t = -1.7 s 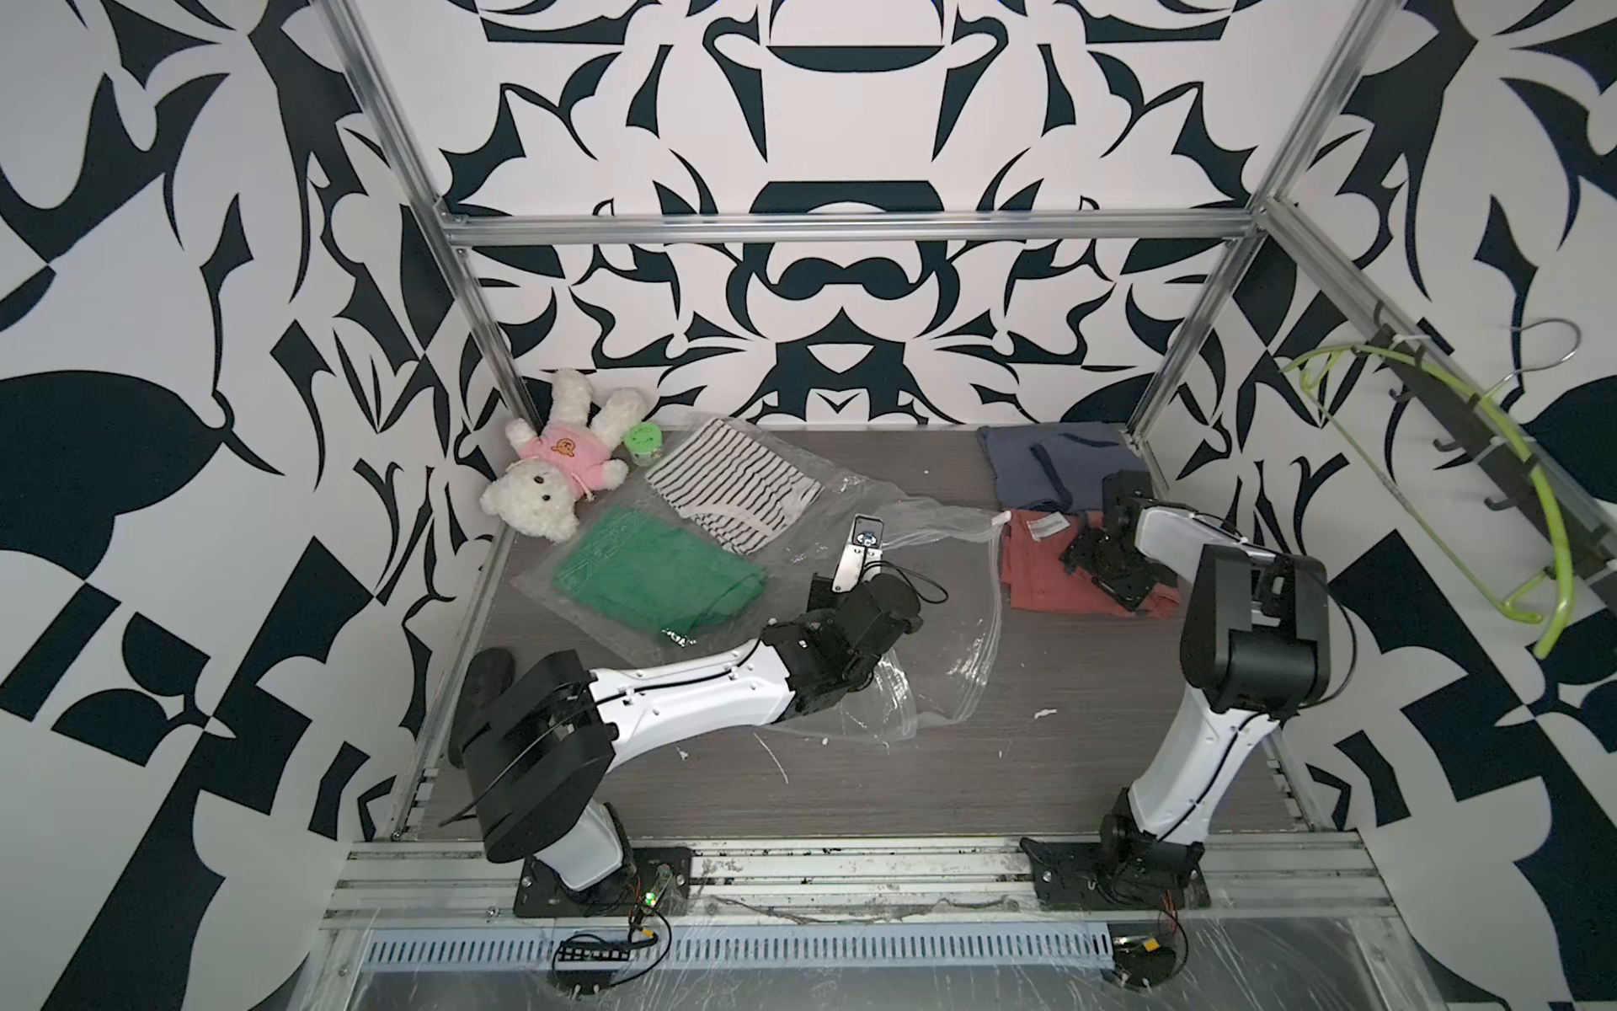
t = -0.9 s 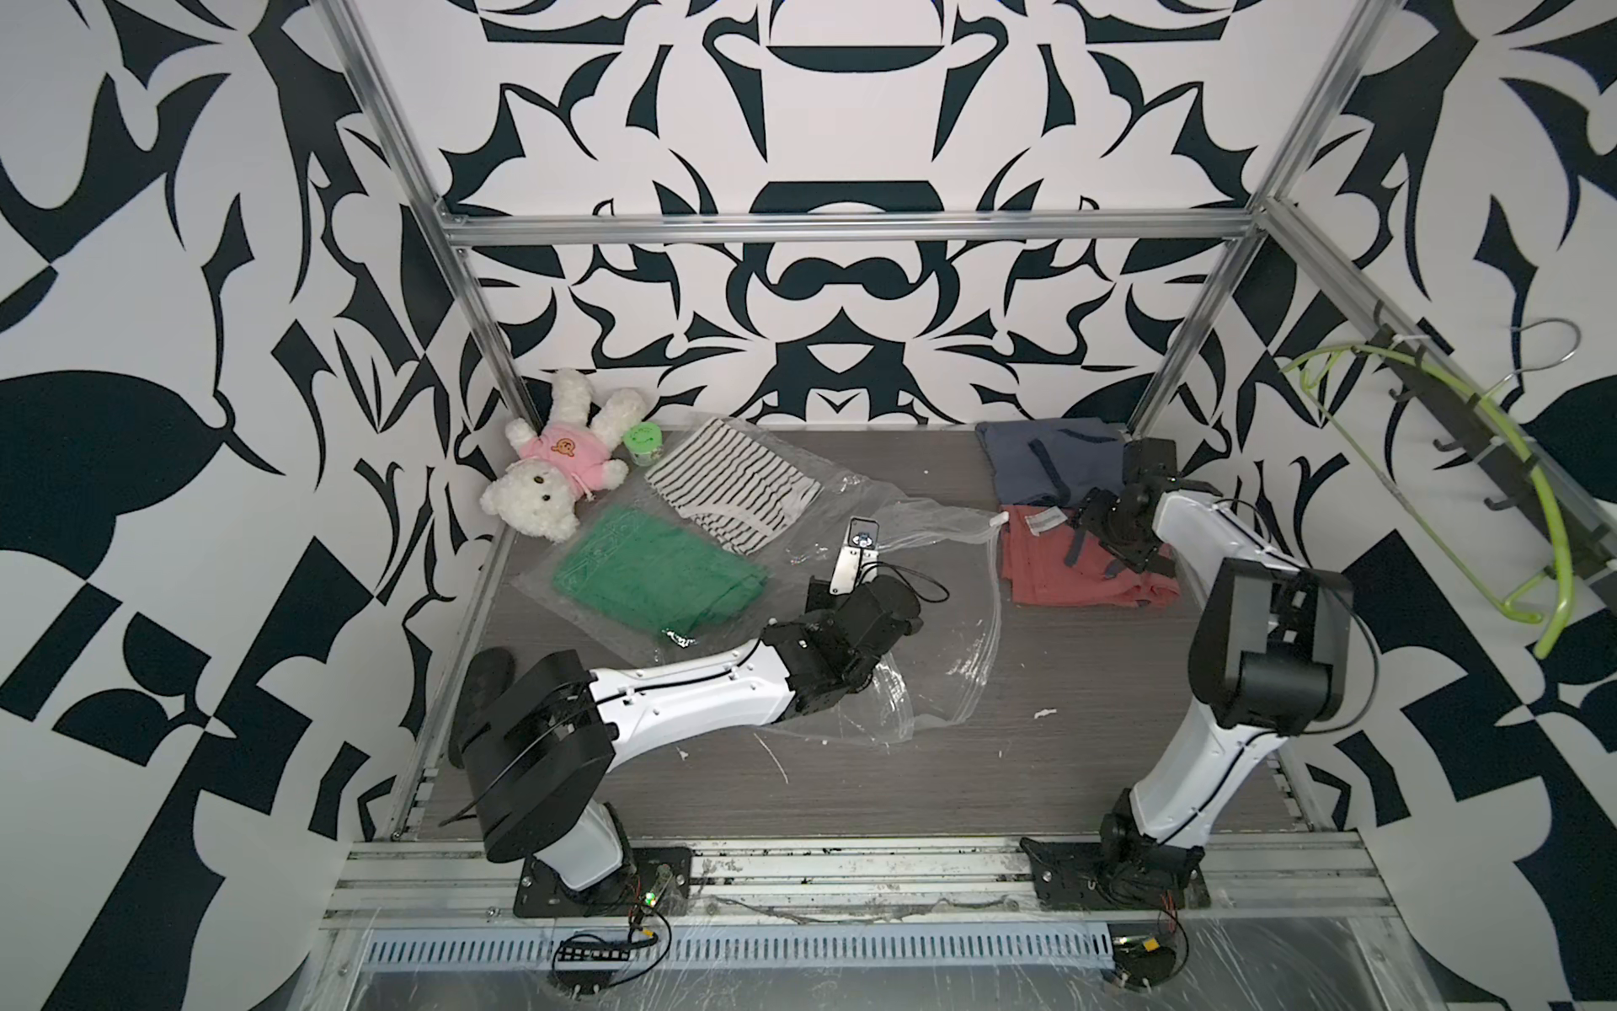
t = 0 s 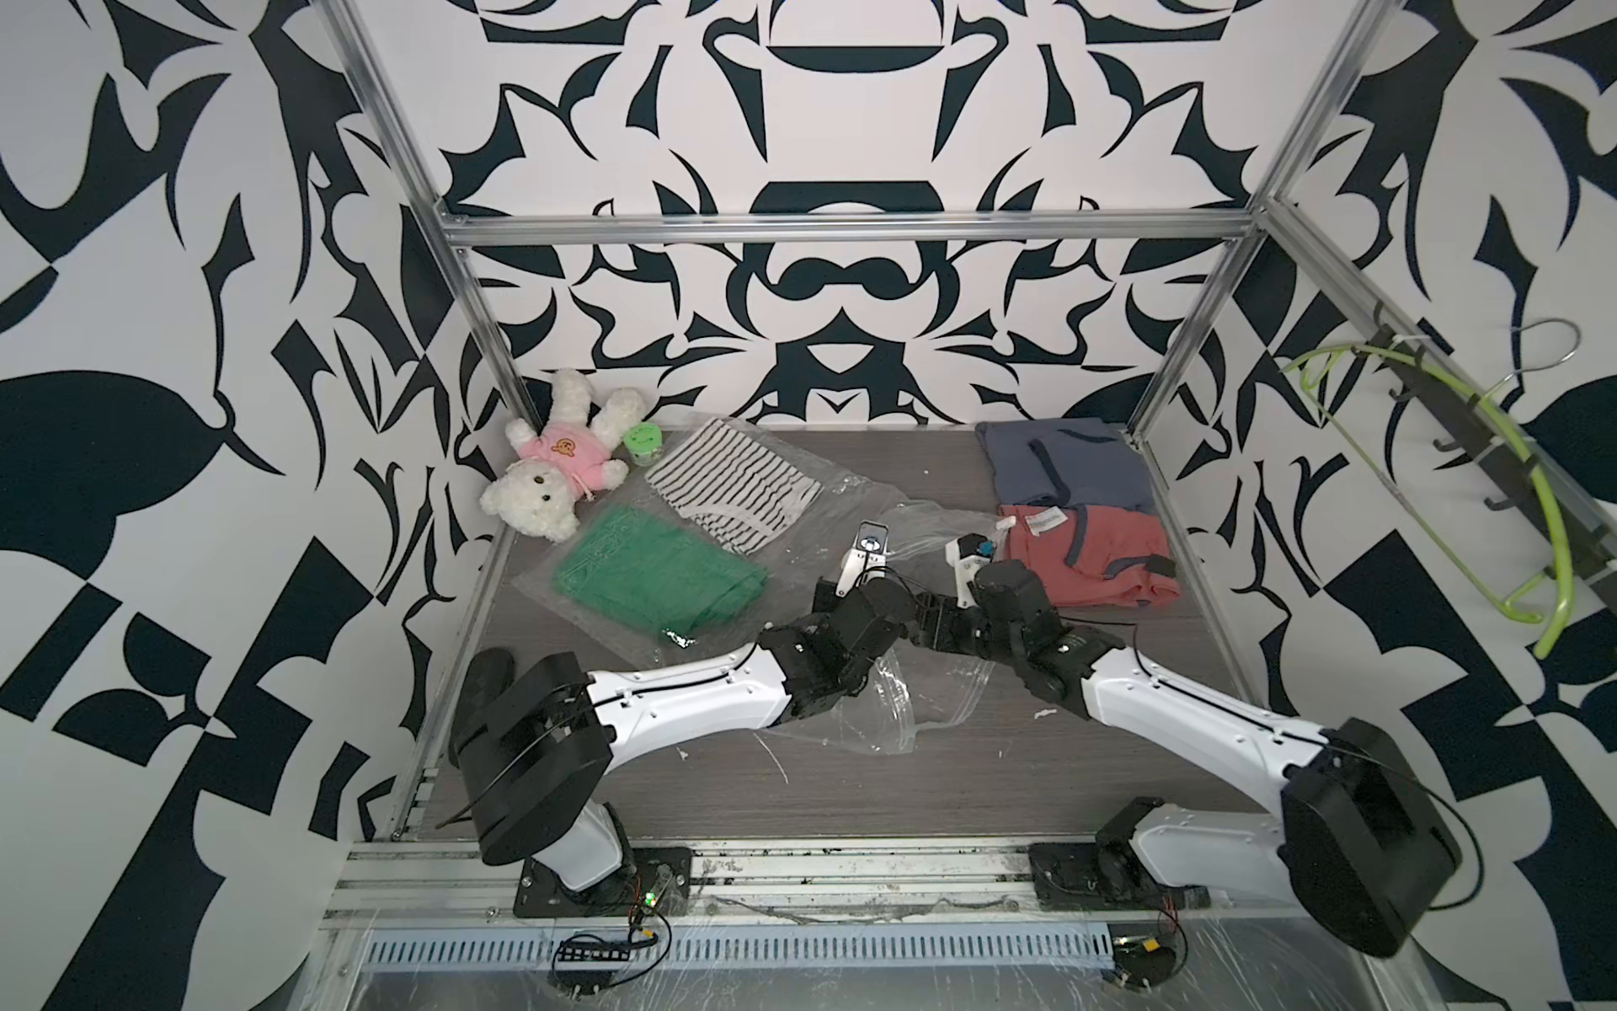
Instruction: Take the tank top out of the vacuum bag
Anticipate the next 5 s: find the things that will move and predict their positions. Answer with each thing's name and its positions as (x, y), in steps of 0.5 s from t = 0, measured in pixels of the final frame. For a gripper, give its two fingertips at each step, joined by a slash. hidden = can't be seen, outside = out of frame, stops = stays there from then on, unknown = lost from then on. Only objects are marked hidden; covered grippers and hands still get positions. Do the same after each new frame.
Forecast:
robot's left gripper: (866, 567)/(867, 567) (877, 562)/(878, 562) (881, 562)/(882, 562) (882, 561)/(883, 561) (884, 560)/(884, 560) (893, 561)/(895, 561) (904, 568)/(905, 568) stops
robot's right gripper: (898, 608)/(930, 614) (857, 596)/(885, 605) (818, 599)/(834, 613) (794, 597)/(809, 611) (776, 595)/(793, 609) (763, 589)/(779, 604) (750, 582)/(764, 599) (729, 583)/(746, 600) (721, 578)/(735, 593) stops

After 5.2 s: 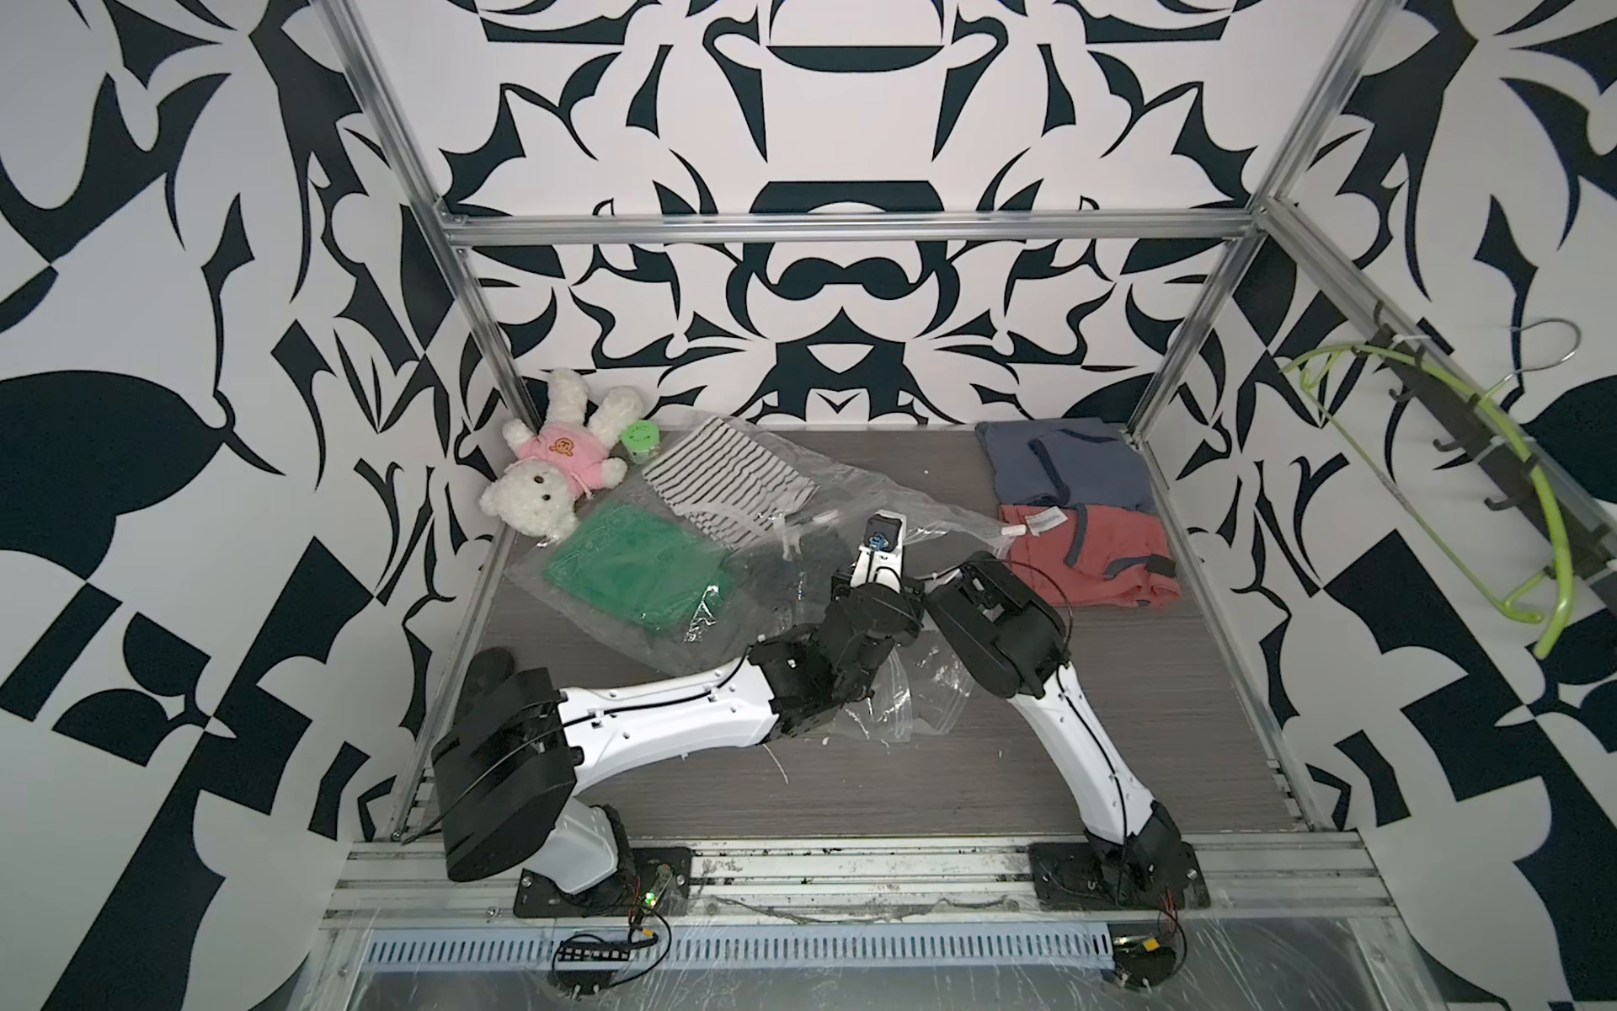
green folded tank top: (639, 566) (639, 564) (639, 564) (644, 570) (653, 577) (662, 581) (677, 591) (710, 602) (739, 607) (770, 612) (797, 617)
robot's right gripper: (716, 568)/(730, 583) (712, 567)/(725, 581) (716, 570)/(719, 573) (721, 576)/(722, 577) (733, 592)/(734, 593) (745, 605)/(746, 605) (768, 612)/(768, 612) (802, 610)/(803, 611) (836, 618)/(837, 619) (864, 612)/(866, 613) (897, 622)/(898, 623)

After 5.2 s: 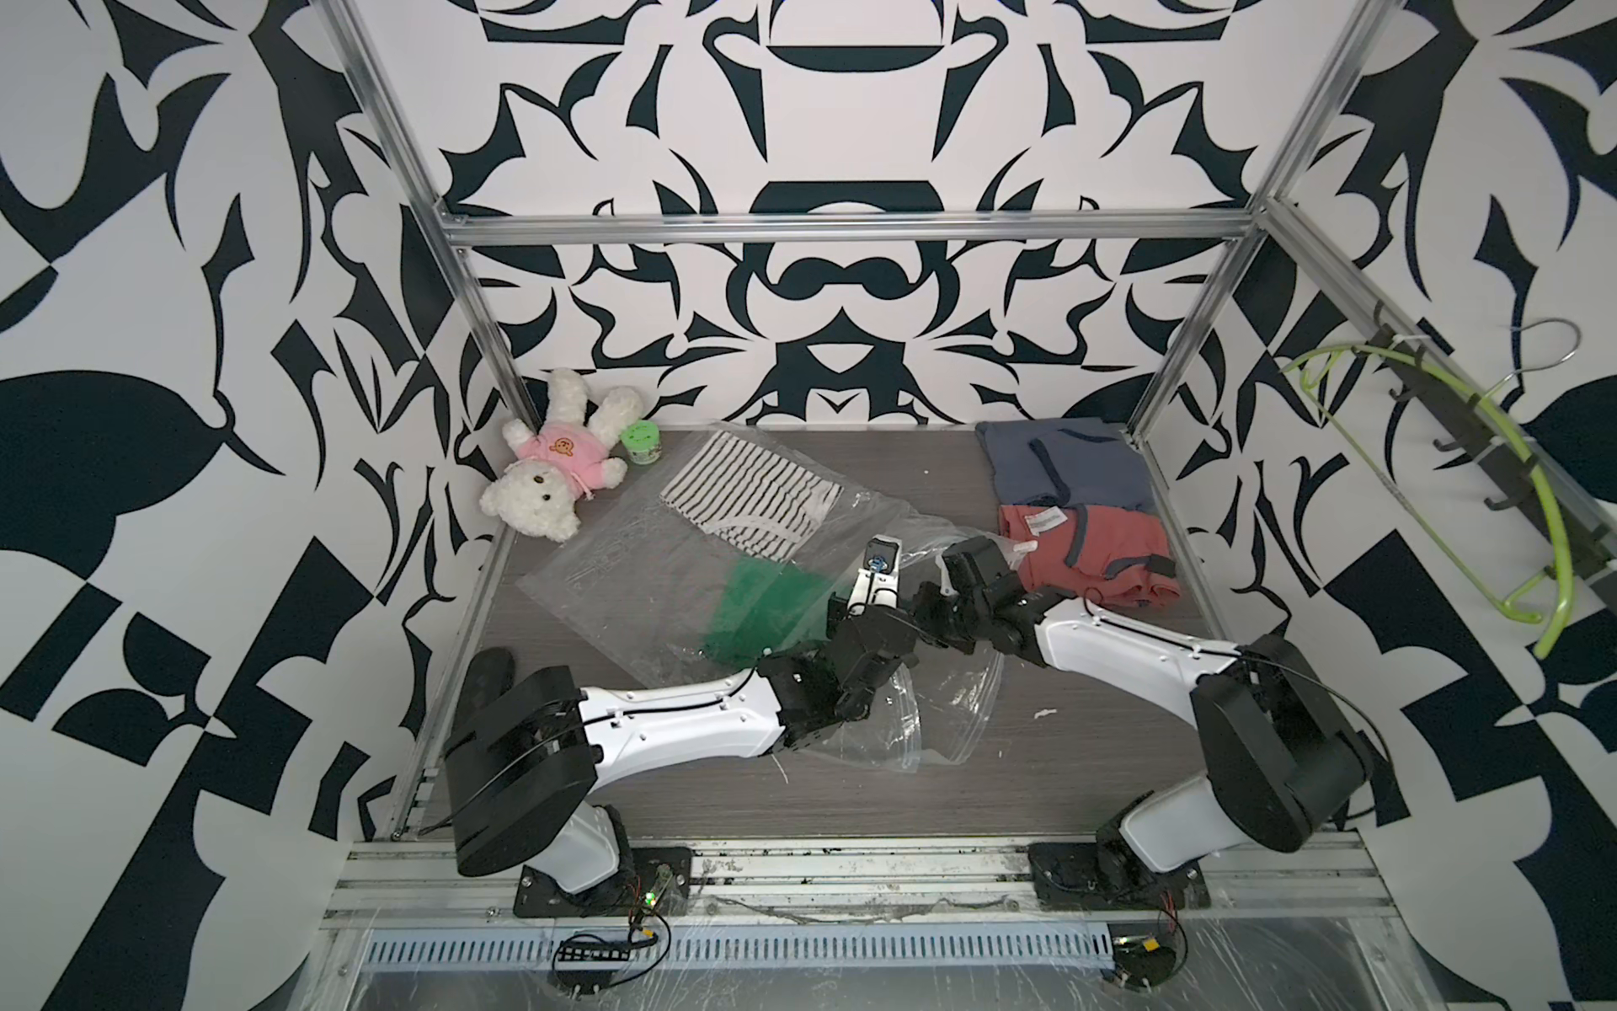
green folded tank top: (806, 619) (833, 626) (861, 633) (902, 645) (947, 657) (992, 670) (1009, 674) (1019, 677) (1016, 677) (1026, 680) (1051, 693)
robot's right gripper: (904, 619)/(905, 620) (927, 624)/(928, 624) (956, 635)/(957, 636) (979, 626)/(980, 627) (1041, 649)/(1042, 650) (1071, 678)/(1073, 679) (1097, 678)/(1109, 689) (1031, 618)/(1077, 645) (998, 672)/(1038, 703) (1035, 660)/(1067, 701) (1073, 671)/(1105, 713)

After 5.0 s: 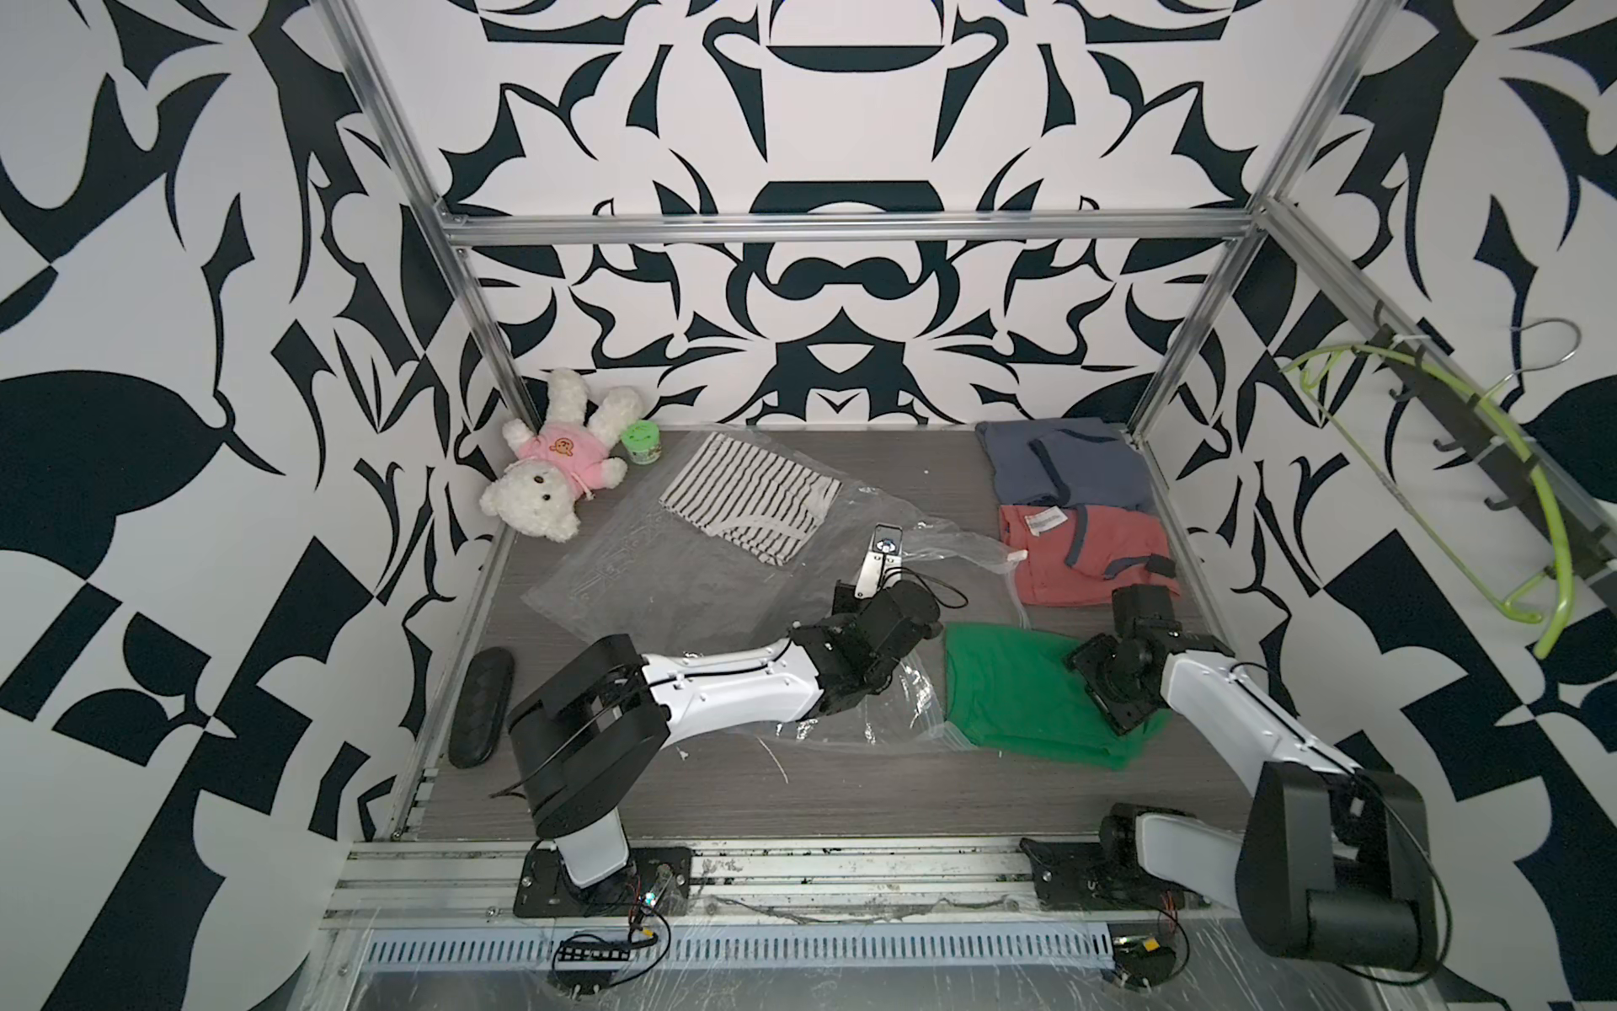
green folded tank top: (1051, 693) (1051, 693) (1051, 693) (1060, 695) (1072, 698) (1080, 699) (1083, 697) (1089, 694) (1091, 691) (1093, 683) (1094, 674)
robot's left gripper: (879, 567)/(881, 568) (878, 568)/(881, 568) (871, 566)/(874, 567) (867, 563)/(871, 564) (864, 562)/(868, 563) (862, 563)/(867, 563) (860, 561)/(864, 562) (854, 560)/(860, 560) (850, 558)/(857, 559) (844, 552)/(849, 552) (840, 547)/(845, 547)
robot's right gripper: (1073, 671)/(1105, 713) (1019, 638)/(1066, 668) (1018, 670)/(1058, 707) (1053, 661)/(1087, 703) (1075, 656)/(1108, 700) (1040, 672)/(1084, 712) (1050, 669)/(1088, 713) (1066, 659)/(1097, 705) (1071, 655)/(1099, 702) (1084, 639)/(1106, 687) (1085, 624)/(1105, 671)

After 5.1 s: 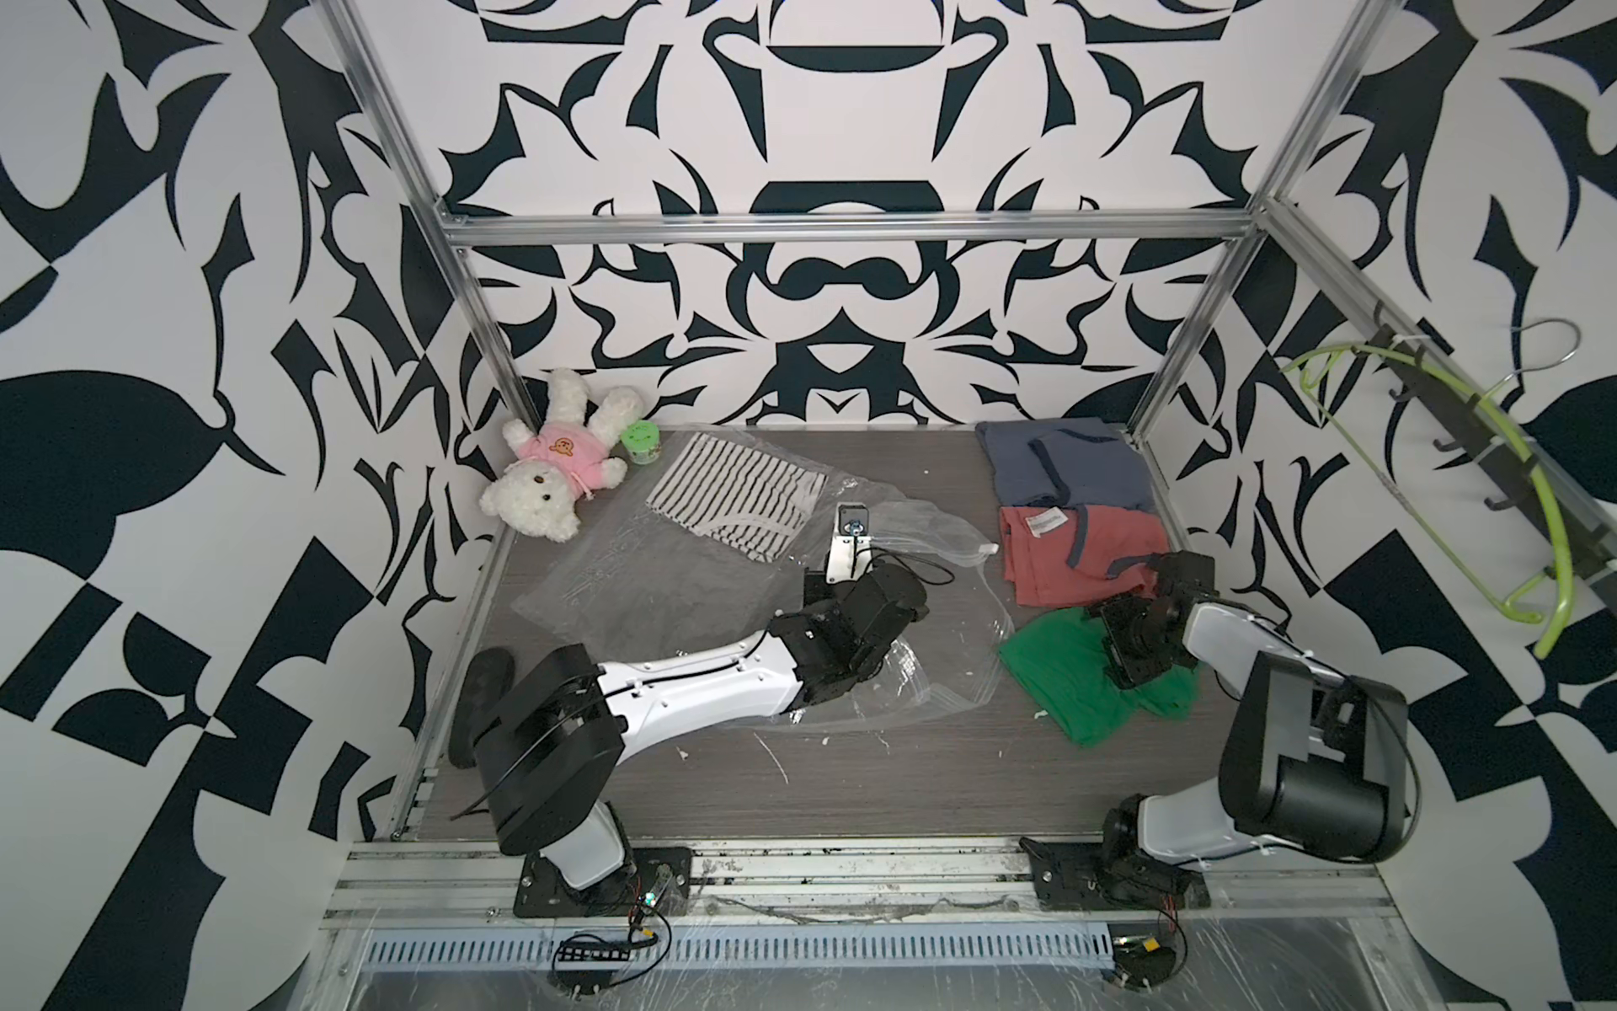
green folded tank top: (1094, 672) (1102, 690) (1102, 693) (1102, 694) (1112, 681) (1128, 665) stops
robot's left gripper: (839, 542)/(844, 542) (830, 537)/(835, 537) (830, 536)/(836, 536) (825, 537)/(831, 537) (812, 539)/(818, 538) (818, 542)/(823, 542) (850, 540)/(852, 540) (890, 546)/(892, 546) (912, 553)/(913, 553) (930, 559)/(931, 560) (942, 563)/(943, 563)
robot's right gripper: (1087, 622)/(1106, 669) (1118, 639)/(1139, 689) (1064, 651)/(1101, 682) (1036, 673)/(1063, 700) (1054, 650)/(1069, 684) (1061, 624)/(1085, 663) (966, 608)/(998, 627) (875, 595)/(898, 607) (841, 573)/(860, 586) (817, 556)/(834, 571) (799, 541)/(815, 557)

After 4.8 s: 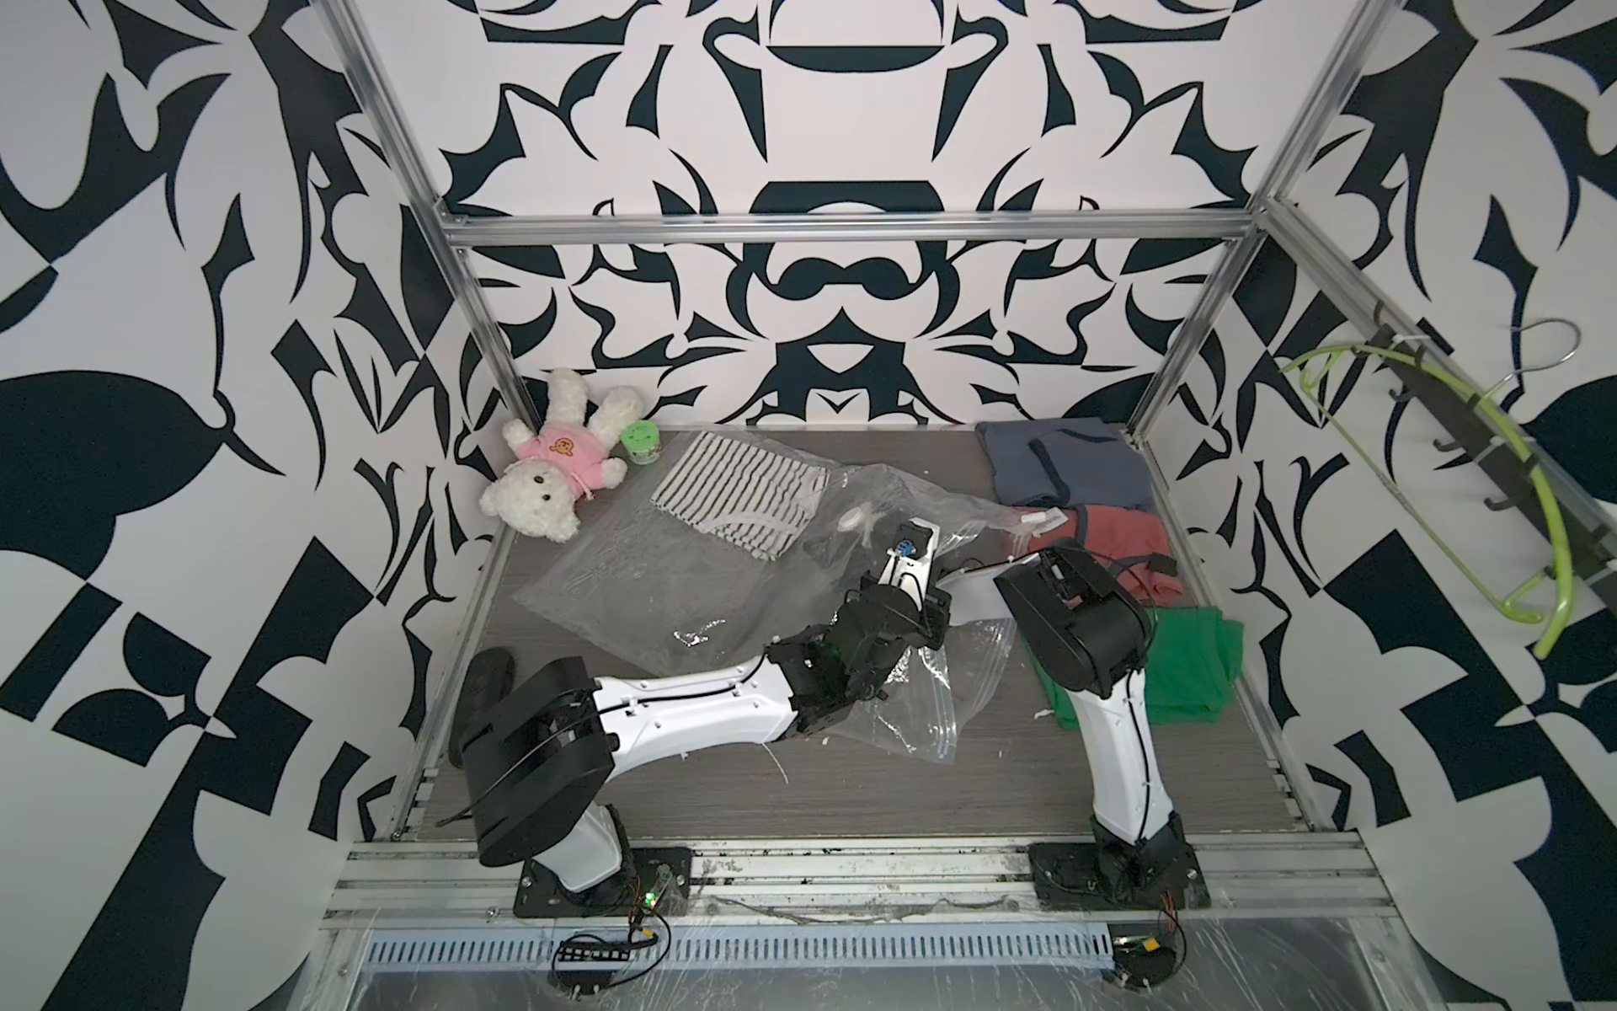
robot's right gripper: (803, 547)/(820, 563) (793, 531)/(809, 548) (784, 517)/(799, 535) (781, 516)/(796, 534) (786, 524)/(808, 542) (776, 519)/(793, 534) (770, 518)/(787, 533) (766, 515)/(785, 532) (770, 519)/(778, 527) (778, 529)/(779, 530) (789, 544)/(790, 544)

